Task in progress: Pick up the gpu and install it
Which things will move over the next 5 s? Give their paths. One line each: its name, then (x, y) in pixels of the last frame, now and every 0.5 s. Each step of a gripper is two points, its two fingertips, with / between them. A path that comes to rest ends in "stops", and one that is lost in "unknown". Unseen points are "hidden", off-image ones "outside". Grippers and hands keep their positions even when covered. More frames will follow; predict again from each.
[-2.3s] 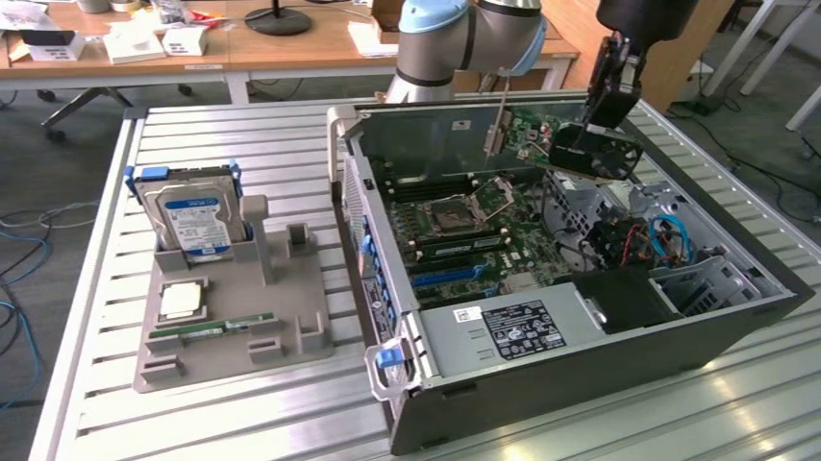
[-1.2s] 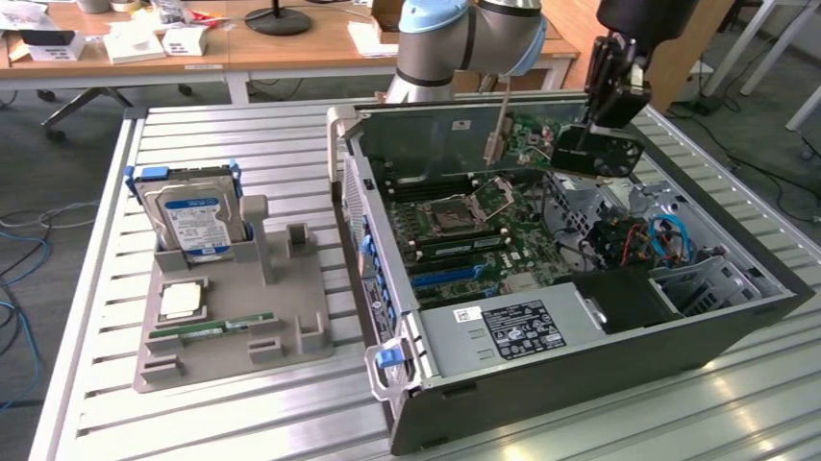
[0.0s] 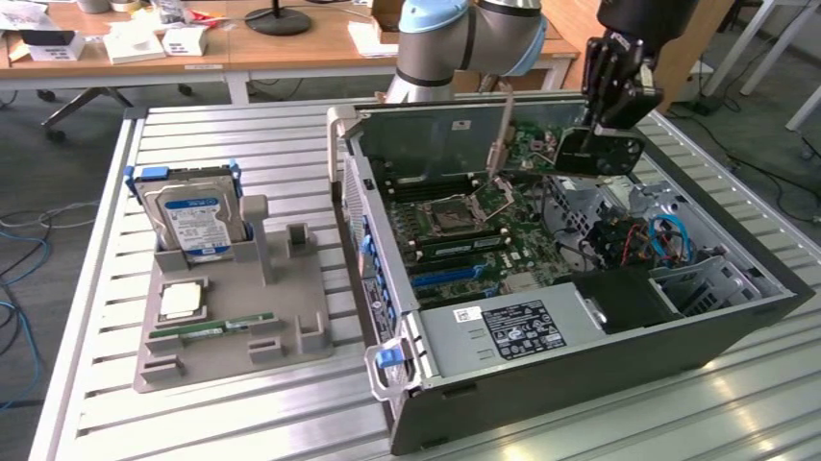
green graphics card with black fan: (567, 147) (568, 148) (566, 149) (562, 149) (557, 149) (553, 149) stops
gripper: (586, 140)/(590, 148) (587, 141)/(592, 149) (586, 141)/(591, 149) (582, 141)/(587, 149) (576, 140)/(580, 148) (570, 141)/(575, 149) (566, 142)/(570, 150) stops

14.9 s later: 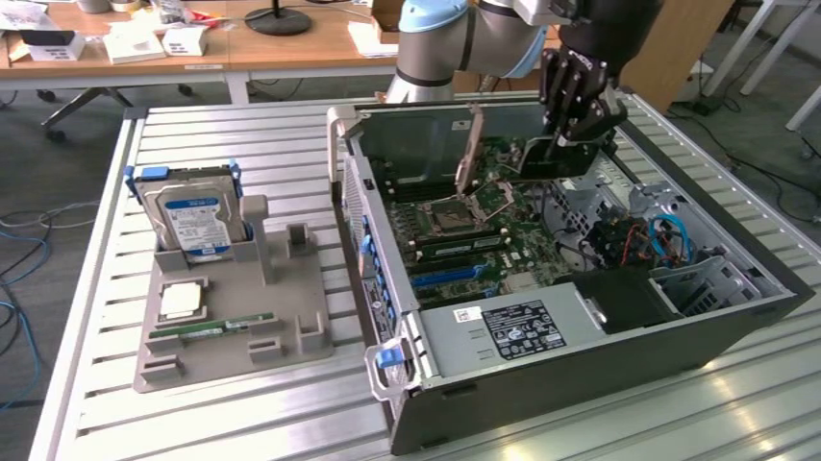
green graphics card with black fan: (529, 159) (527, 160) (525, 161) (525, 161) (525, 161) (521, 162) (517, 162) (512, 163) stops
gripper: (546, 147)/(552, 156) (544, 149)/(550, 158) (543, 151)/(549, 160) (543, 151)/(549, 160) (543, 151)/(548, 160) (539, 152)/(545, 161) (535, 152)/(540, 161) (531, 152)/(537, 161) stops

